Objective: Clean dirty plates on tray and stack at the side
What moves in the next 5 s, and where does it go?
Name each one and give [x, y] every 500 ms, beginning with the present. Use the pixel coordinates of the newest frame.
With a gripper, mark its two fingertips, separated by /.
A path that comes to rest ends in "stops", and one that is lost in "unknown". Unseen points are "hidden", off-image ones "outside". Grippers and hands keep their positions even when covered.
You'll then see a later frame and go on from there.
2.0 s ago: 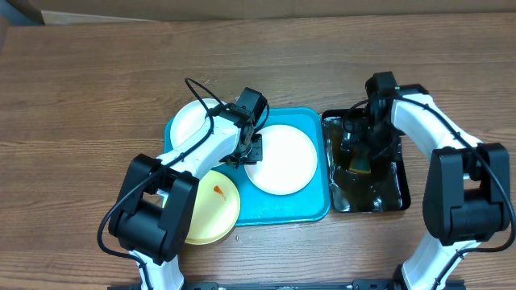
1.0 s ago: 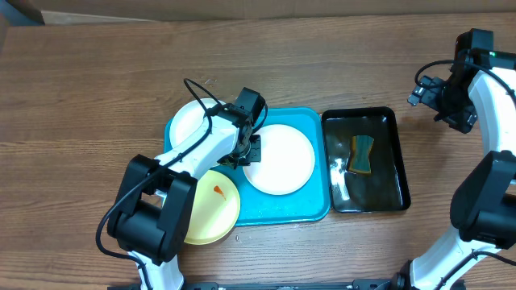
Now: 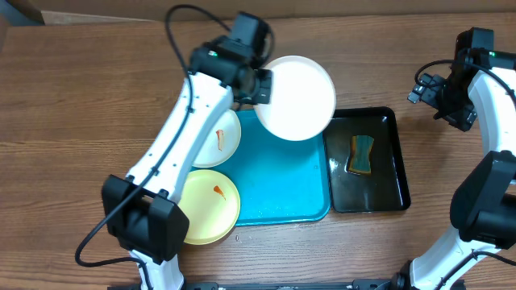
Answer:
pinkish-white plate: [294, 97] [348, 135] [360, 129] [365, 134] [242, 113] [124, 97] [123, 133] stops
robot's left gripper: [258, 93]/[259, 93] [312, 110]/[312, 110] [339, 119]/[339, 119] [338, 123]/[338, 123] [236, 85]/[236, 85] [92, 119]/[92, 119] [96, 156]/[98, 152] [121, 135]/[129, 126] [162, 130]/[174, 126] [162, 137]/[176, 132] [168, 139]/[175, 137]

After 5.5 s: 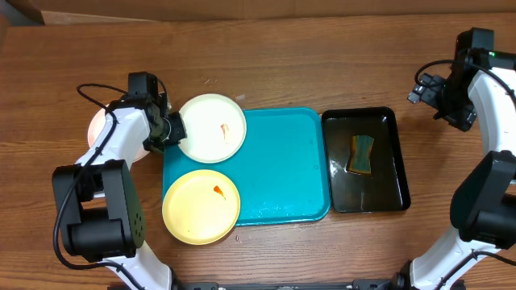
white plate: [211, 128] [239, 140] [268, 151] [285, 158] stops
yellow plate: [201, 207] [201, 207] [201, 207] [201, 207] [201, 207] [201, 207] [201, 207] [201, 196] [200, 182] [201, 169] [208, 158]
robot's left gripper: [179, 139]/[179, 138] [214, 142]/[214, 142] [243, 161]/[251, 160] [209, 169]/[209, 169] [181, 204]/[182, 203] [158, 219]/[161, 217] [161, 222]/[170, 215] [165, 228]/[173, 222] [172, 216]/[173, 216] [170, 187]/[170, 187] [174, 171]/[181, 167]

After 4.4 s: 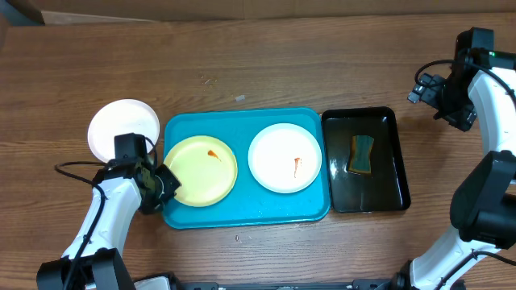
yellow plate: [200, 171] [207, 160] [211, 154] [211, 154] [211, 154] [211, 154] [211, 154] [211, 154] [210, 156] [208, 160] [206, 160]
robot's left gripper: [171, 194]/[171, 194] [177, 173]/[178, 173] [167, 160]/[187, 150] [229, 149]/[232, 149] [194, 181]/[221, 171] [185, 187]/[200, 176] [188, 188]/[194, 183] [186, 184]/[190, 181] [187, 185]/[190, 183] [171, 181]/[178, 176] [194, 131]/[212, 126]

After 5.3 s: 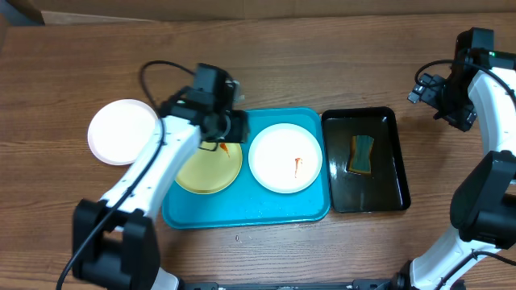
robot's left gripper: [231, 131]/[250, 131] [247, 141]/[263, 143] [250, 143]/[261, 145] [254, 143]/[255, 144] [254, 143]/[255, 143] [250, 142]/[258, 142] stops
robot's right gripper: [414, 104]/[450, 123] [414, 104]/[450, 123] [414, 104]/[450, 123] [407, 96]/[443, 114] [385, 115]/[420, 127] [357, 146]/[388, 151] [357, 168]/[369, 170] [349, 163]/[376, 165] [355, 153]/[373, 154] [354, 147]/[372, 149] [352, 141]/[378, 143]

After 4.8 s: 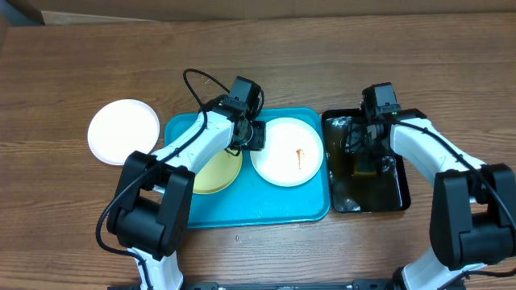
green and yellow sponge: [364, 158] [364, 158] [364, 158] [366, 159] [367, 158] [368, 156] [377, 162] [376, 154] [353, 134] [322, 143] [310, 147]
robot's right gripper: [351, 145]/[375, 147] [357, 145]/[376, 146] [356, 151]/[376, 152] [355, 158]/[378, 160] [366, 163]/[366, 163] [369, 155]/[369, 155] [378, 159]/[378, 159] [377, 161]/[378, 161] [351, 129]/[351, 129] [313, 139]/[313, 139] [308, 144]/[319, 141]

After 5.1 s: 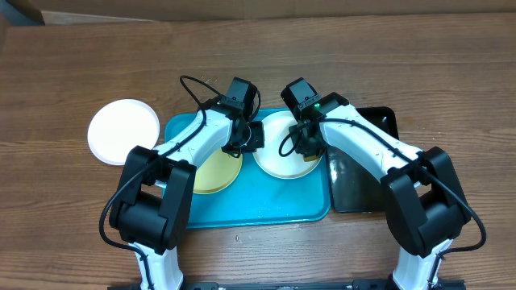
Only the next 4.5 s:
green and yellow sponge: [310, 147] [307, 148] [296, 155] [292, 130] [361, 142] [362, 150] [364, 159] [365, 160] [366, 161] [367, 163]
robot's right gripper: [306, 145]/[317, 142] [310, 146]/[310, 146] [291, 155]/[291, 155] [297, 131]/[297, 131] [362, 144]/[362, 144] [354, 151]/[380, 155] [356, 151]/[373, 153] [354, 151]/[373, 154] [361, 164]/[369, 165] [355, 167]/[376, 170]

